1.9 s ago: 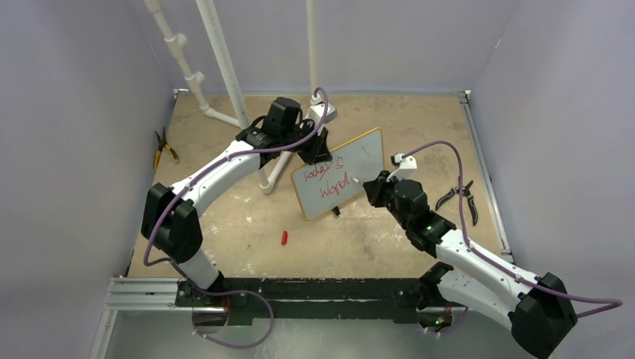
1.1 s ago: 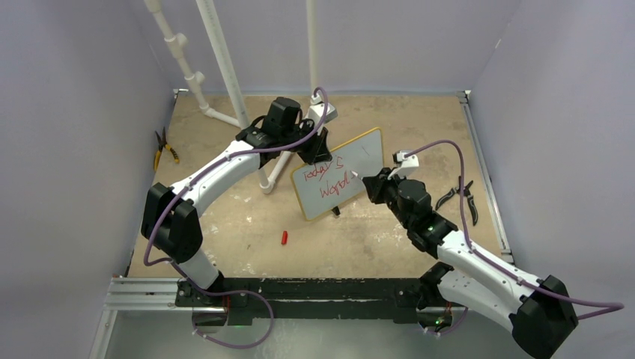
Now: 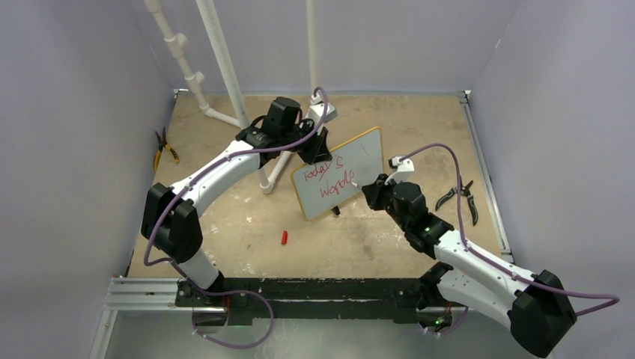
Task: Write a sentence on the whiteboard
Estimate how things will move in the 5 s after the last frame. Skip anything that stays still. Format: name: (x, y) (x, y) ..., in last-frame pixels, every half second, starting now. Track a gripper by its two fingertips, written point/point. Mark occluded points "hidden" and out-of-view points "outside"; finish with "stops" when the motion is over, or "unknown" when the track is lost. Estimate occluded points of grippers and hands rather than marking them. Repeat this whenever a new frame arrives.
white marker with red ink: (364, 189) (369, 186) (370, 184) (369, 183) (369, 182) (369, 182) (370, 181) (373, 179) stops
robot's right gripper: (364, 186)/(366, 186) (370, 183)/(372, 183) (370, 181)/(372, 181) (369, 178)/(371, 178) (369, 182)/(371, 182) (370, 177)/(373, 177) stops

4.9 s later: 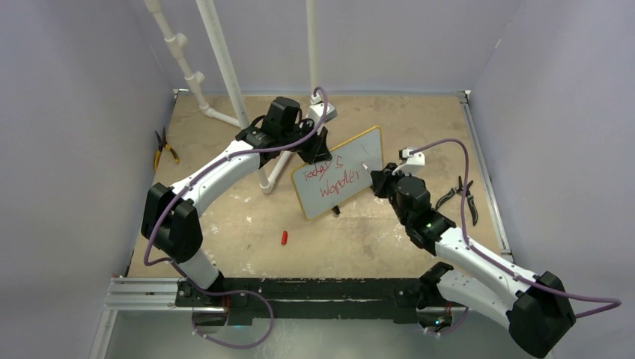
white marker with red ink: (374, 175) (372, 184) (372, 188) (371, 185) (372, 184) (374, 184) (376, 180) stops
robot's right gripper: (373, 171)/(375, 171) (371, 180)/(373, 180) (370, 185)/(372, 185) (371, 182)/(373, 182) (372, 181)/(374, 181) (374, 179)/(376, 179) (376, 176)/(378, 176) (374, 175)/(376, 175) (375, 180)/(377, 180) (376, 175)/(378, 175) (376, 174)/(378, 175)

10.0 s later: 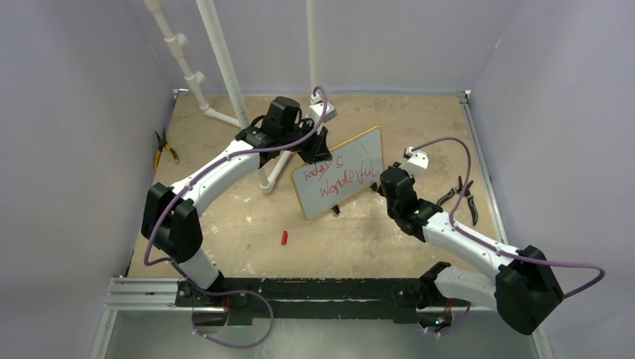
white marker with red ink: (384, 177) (390, 175) (378, 185) (364, 201) (351, 217) (344, 213) (344, 207) (353, 200) (363, 193) (369, 188) (373, 187)
robot's left gripper: (330, 155)/(332, 157) (315, 139)/(329, 151) (321, 147)/(330, 167) (332, 211)/(335, 230) (344, 232)/(344, 237) (344, 226)/(345, 229) (347, 220)/(348, 222) (350, 217)/(351, 219) (307, 215)/(314, 218) (276, 236)/(284, 237) (279, 236)/(289, 238)
robot's right gripper: (386, 175)/(388, 176) (396, 166)/(398, 167) (369, 187)/(371, 186) (351, 216)/(352, 215) (345, 219)/(346, 218) (346, 209)/(358, 199) (345, 198)/(352, 190) (341, 200)/(341, 199) (363, 184)/(363, 184) (374, 179)/(374, 179) (373, 179)/(374, 179)

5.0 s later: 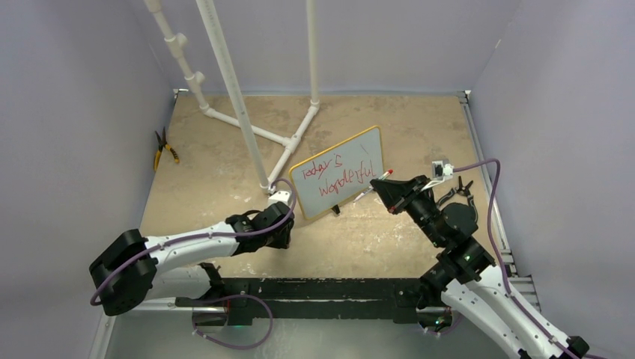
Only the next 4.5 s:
white marker with red ink: (373, 186) (373, 186) (374, 185) (373, 185) (365, 187) (360, 188) stops
red marker cap: hidden hidden hidden (311, 189) (327, 205) (336, 214) (336, 213) (336, 212) (338, 209) (340, 205)
robot's left gripper: (279, 237)/(289, 238) (283, 238)/(285, 238) (278, 214)/(280, 214) (315, 196)/(317, 198) (335, 215)/(336, 217) (332, 216)/(333, 218) (333, 215)/(333, 217) (333, 214)/(333, 216) (333, 210)/(334, 212) (338, 206)/(339, 208)
robot's right gripper: (373, 179)/(374, 179) (373, 179)/(373, 179) (372, 181)/(373, 180) (372, 178)/(373, 178) (357, 181)/(357, 181) (362, 181)/(362, 181) (361, 181)/(361, 181) (358, 183)/(358, 182) stops

